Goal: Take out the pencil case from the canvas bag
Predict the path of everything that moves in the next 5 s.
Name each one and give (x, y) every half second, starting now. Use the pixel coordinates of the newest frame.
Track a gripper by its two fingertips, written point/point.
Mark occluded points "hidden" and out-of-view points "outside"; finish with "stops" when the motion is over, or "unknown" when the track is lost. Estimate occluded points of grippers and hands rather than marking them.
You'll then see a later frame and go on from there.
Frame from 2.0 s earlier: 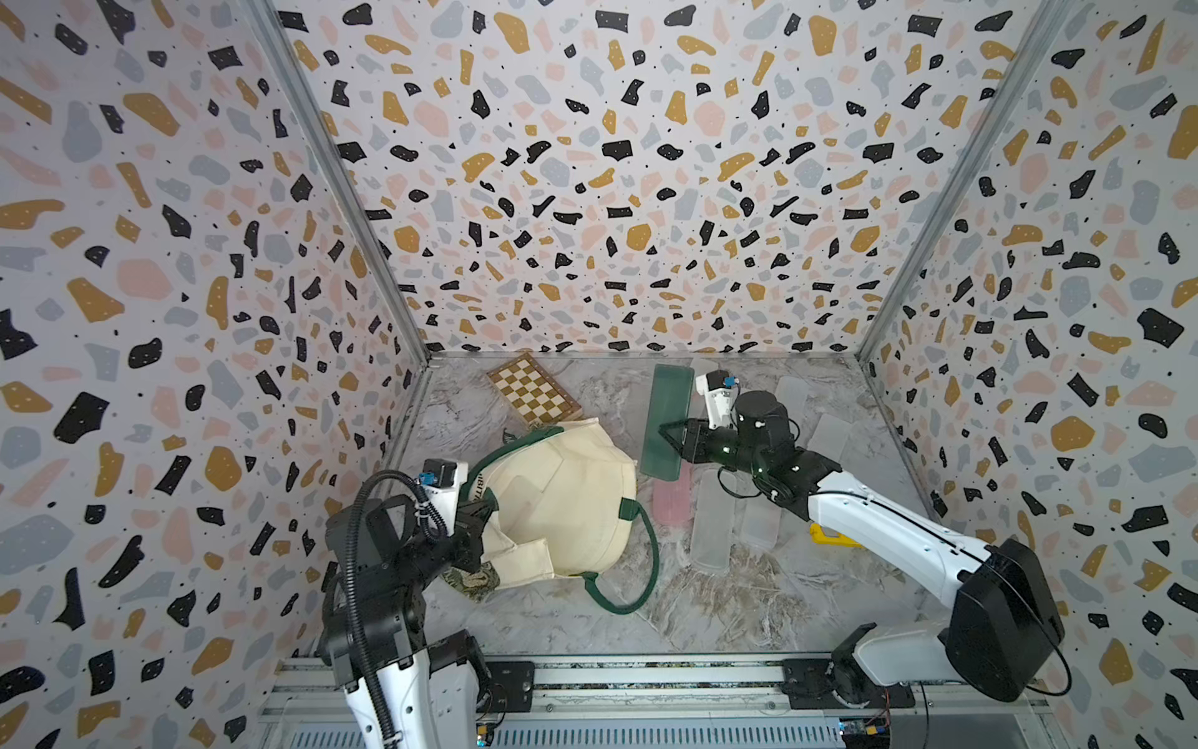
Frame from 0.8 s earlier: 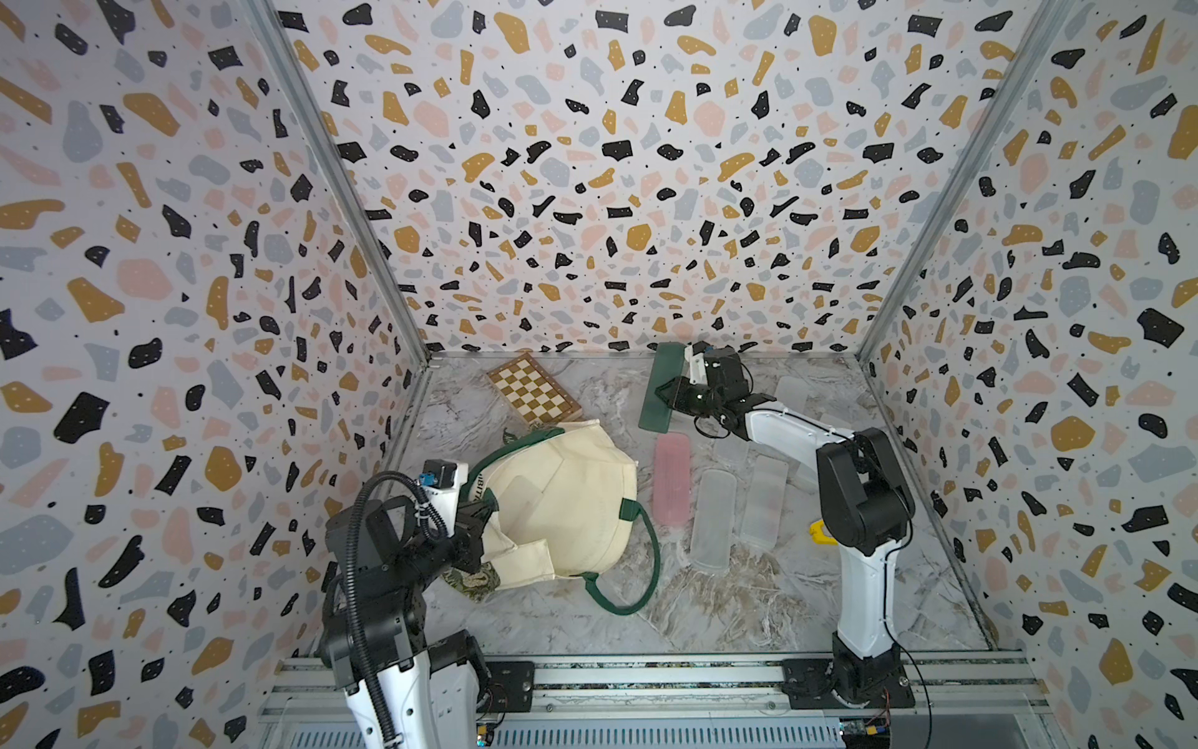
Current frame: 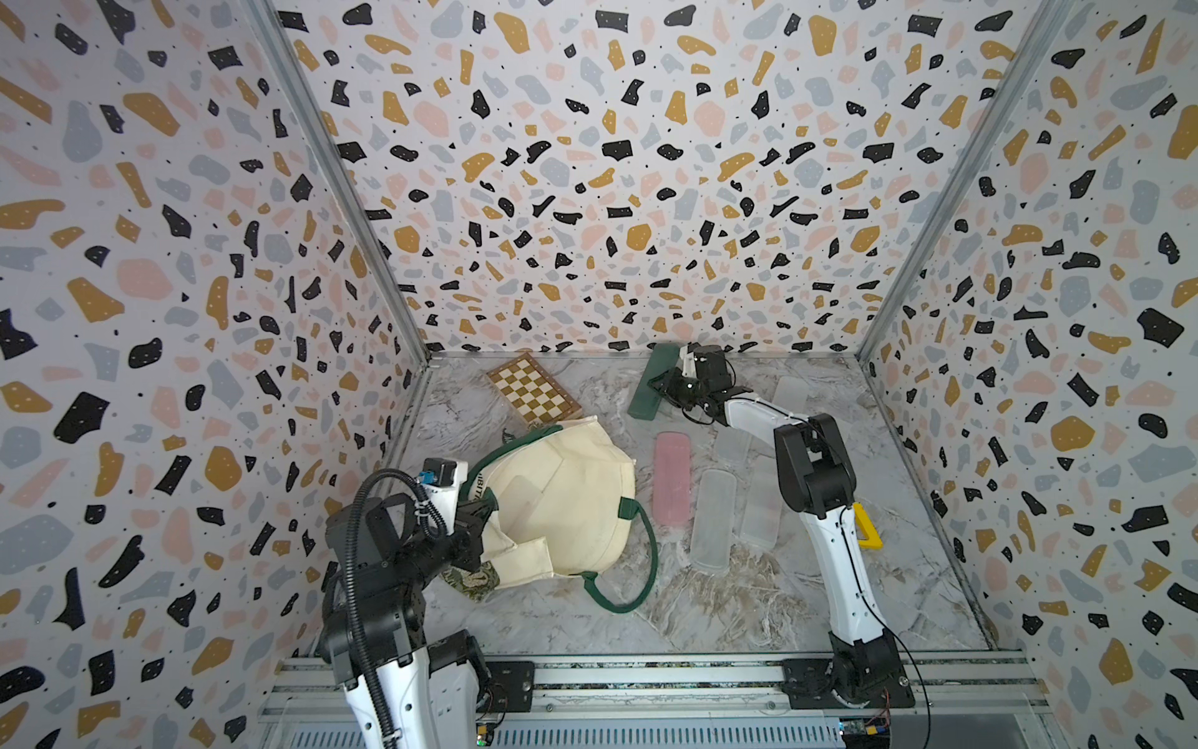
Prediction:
cream canvas bag with green handles: (552, 507) (552, 507) (552, 507) (552, 507) (552, 507) (551, 505) (554, 514) (566, 536) (569, 543) stops
robot's left gripper: (492, 501)/(492, 501) (492, 501)/(492, 501) (492, 501)/(492, 501) (492, 501)/(492, 501) (492, 500)/(492, 500) (495, 498)/(495, 498) (503, 497)/(504, 497) (506, 497)/(506, 497) (509, 509)/(509, 509) (514, 515)/(515, 515) (519, 519)/(519, 519)
robot's right gripper: (647, 382)/(653, 388) (642, 376)/(655, 387) (642, 377)/(662, 393) (636, 364)/(664, 378) (642, 413)/(675, 414) (619, 482)/(651, 466) (554, 523)/(592, 496) (504, 615)/(542, 575) (524, 562)/(568, 552) (516, 537)/(556, 550) (528, 518)/(560, 543)

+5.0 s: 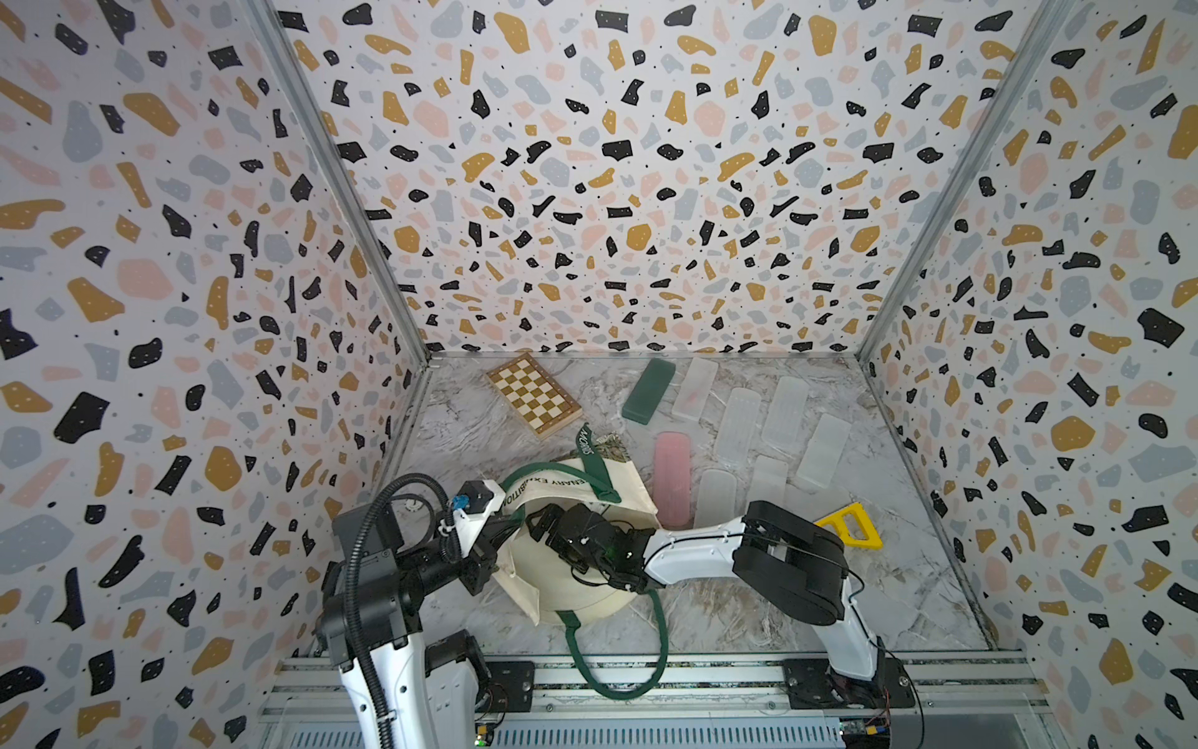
cream canvas bag with green handles: (575, 541) (577, 541) (578, 541) (580, 528) (582, 517) (579, 519) (577, 521) (575, 524) (577, 534) stops
robot's left gripper: (519, 519)/(519, 519) (523, 523)/(523, 523) (526, 525)/(526, 526) (526, 526)/(527, 526) (527, 527)/(527, 527) (520, 514)/(520, 514) (516, 511)/(516, 511) (522, 518)/(522, 518) (530, 534)/(530, 534) stops
robot's right gripper: (528, 517)/(560, 541) (527, 509)/(557, 535) (523, 504)/(550, 532) (515, 497)/(540, 525) (531, 490)/(555, 507) (550, 491)/(579, 495) (559, 502)/(595, 505) (546, 534)/(579, 547) (520, 527)/(545, 548) (524, 517)/(542, 539) (536, 498)/(554, 515)

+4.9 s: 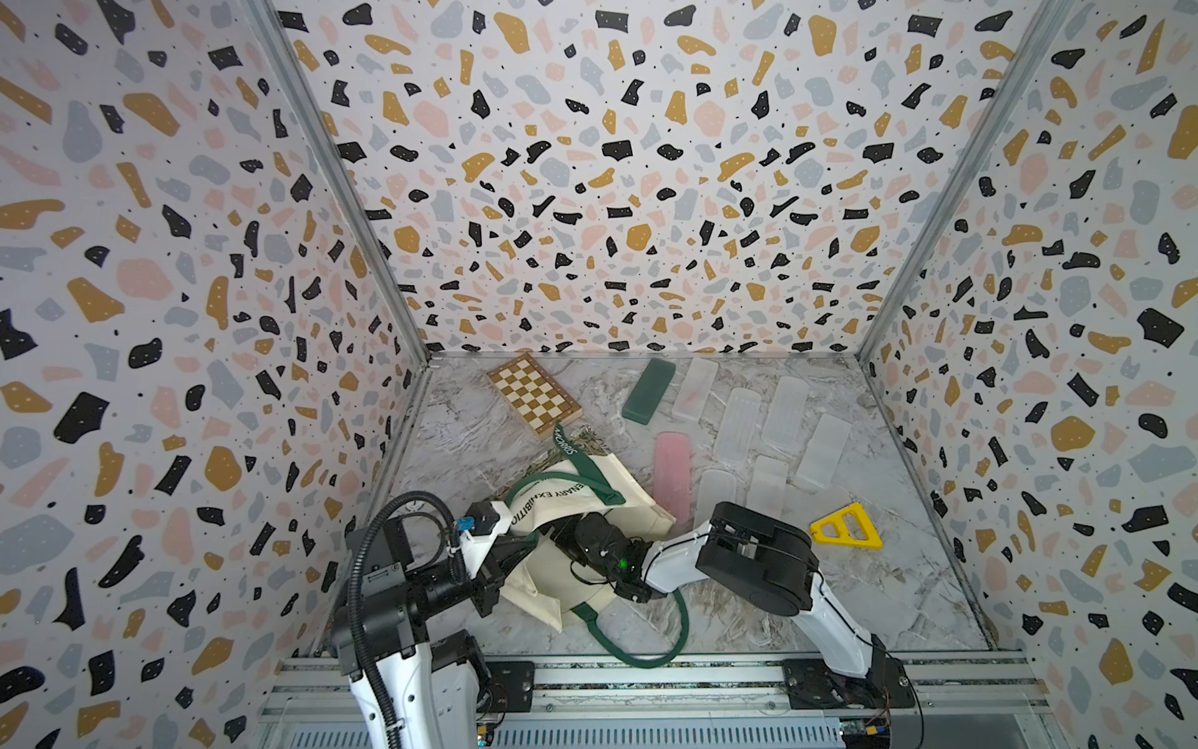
cream canvas bag with green handles: (584, 532) (578, 534) (582, 530) (571, 528) (554, 532) (558, 534) (563, 536) (564, 539) (562, 540) (559, 527) (560, 521)
robot's left gripper: (534, 541)/(534, 541) (534, 541)/(534, 541) (532, 537)/(532, 537) (517, 517)/(518, 517) (519, 522)/(519, 522) (522, 530)/(523, 530) (525, 542)/(525, 542) (536, 556)/(536, 556) (542, 563)/(542, 563) stops
robot's right gripper: (533, 503)/(552, 521) (522, 498)/(539, 508) (532, 506)/(546, 508) (559, 503)/(573, 501) (569, 510)/(584, 509) (529, 570)/(561, 564) (551, 556)/(584, 564) (545, 536)/(569, 556) (522, 519)/(541, 542) (518, 489)/(527, 499) (541, 492)/(549, 497)

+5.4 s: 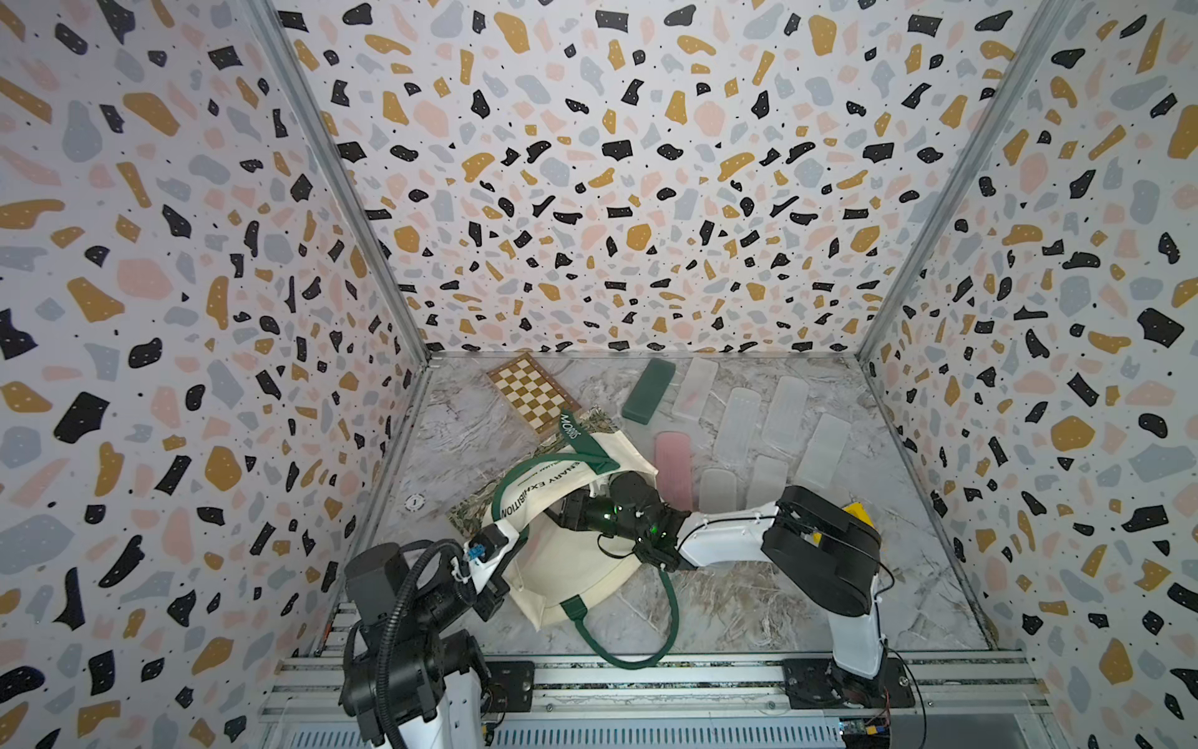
cream canvas bag with green handles: (563, 524) (548, 514) (533, 504) (527, 474) (521, 445) (517, 425) (519, 422) (521, 425) (524, 440) stops
translucent white pencil case: (556, 532) (573, 505) (590, 477) (613, 478) (636, 479) (645, 481) (634, 486) (626, 490) stops
robot's left gripper: (525, 538)/(525, 538) (497, 499)/(497, 499) (475, 474)/(475, 474) (457, 438)/(457, 438) (463, 413)/(463, 413) (466, 394)/(466, 393) (471, 390)/(471, 390) (474, 394)/(474, 394) (479, 403)/(479, 403) (481, 405)/(481, 405) (485, 411)/(485, 411)
robot's right gripper: (534, 499)/(544, 500) (545, 511)/(554, 510) (586, 463)/(594, 462) (643, 443)/(652, 443) (647, 449)/(657, 448) (638, 464)/(648, 463) (621, 467)/(630, 468) (611, 474)/(629, 475) (609, 443)/(639, 448) (622, 406)/(655, 419) (597, 424)/(628, 437)

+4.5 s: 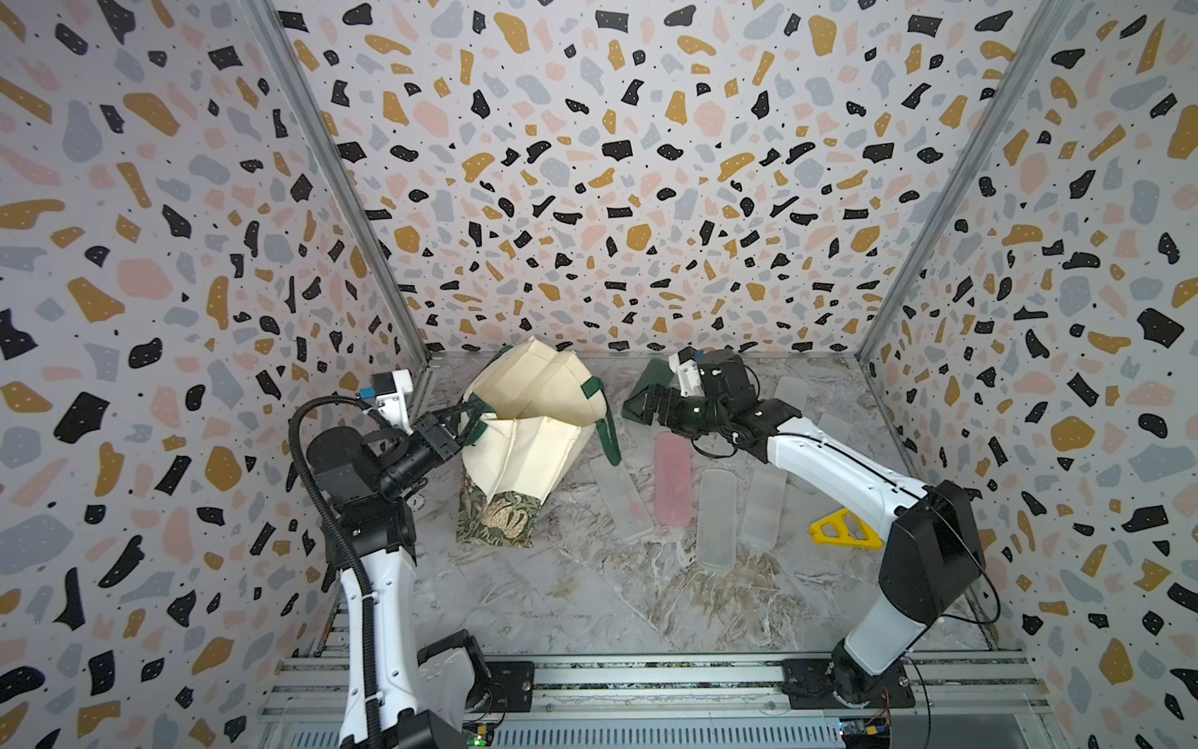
cream canvas bag with green handles: (526, 438) (524, 444) (533, 449) (524, 461) (541, 461) (550, 463) (560, 458) (569, 454) (576, 451) stops
robot's left gripper: (481, 405)/(481, 405) (485, 411)/(485, 411) (486, 413)/(486, 413) (487, 416)/(487, 416) (501, 457)/(501, 457) (494, 470)/(519, 479) (465, 468)/(510, 480) (453, 471)/(500, 477) (437, 474)/(489, 479) (458, 483)/(504, 492) (468, 473)/(509, 482)
robot's right gripper: (622, 406)/(655, 419) (597, 424)/(628, 437) (604, 398)/(634, 414) (585, 435)/(598, 440) (594, 427)/(595, 427) (593, 429)/(595, 429) (590, 427)/(591, 427) (614, 425)/(615, 425) (611, 414)/(629, 415) (616, 401)/(651, 404) (746, 411)/(791, 422)

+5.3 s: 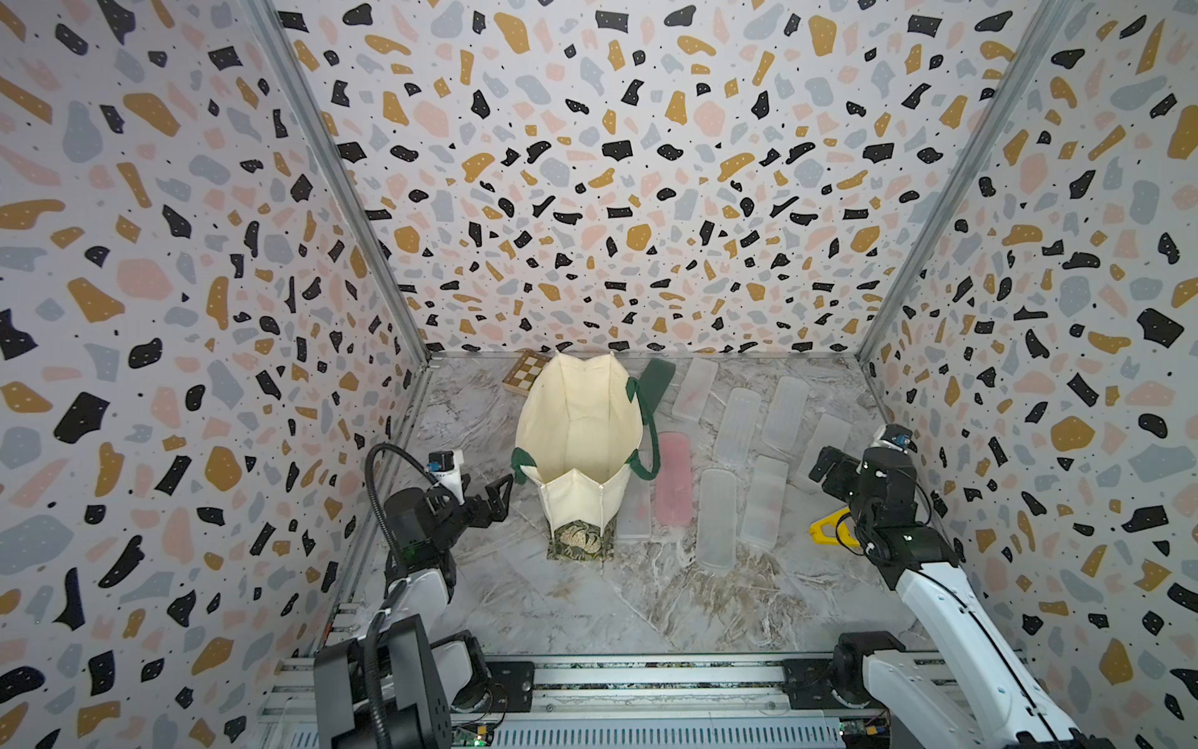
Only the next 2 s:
robot's right gripper: (824, 450)/(872, 474) (833, 475)/(880, 501) (834, 478)/(879, 505) (794, 462)/(844, 471) (791, 460)/(841, 465)

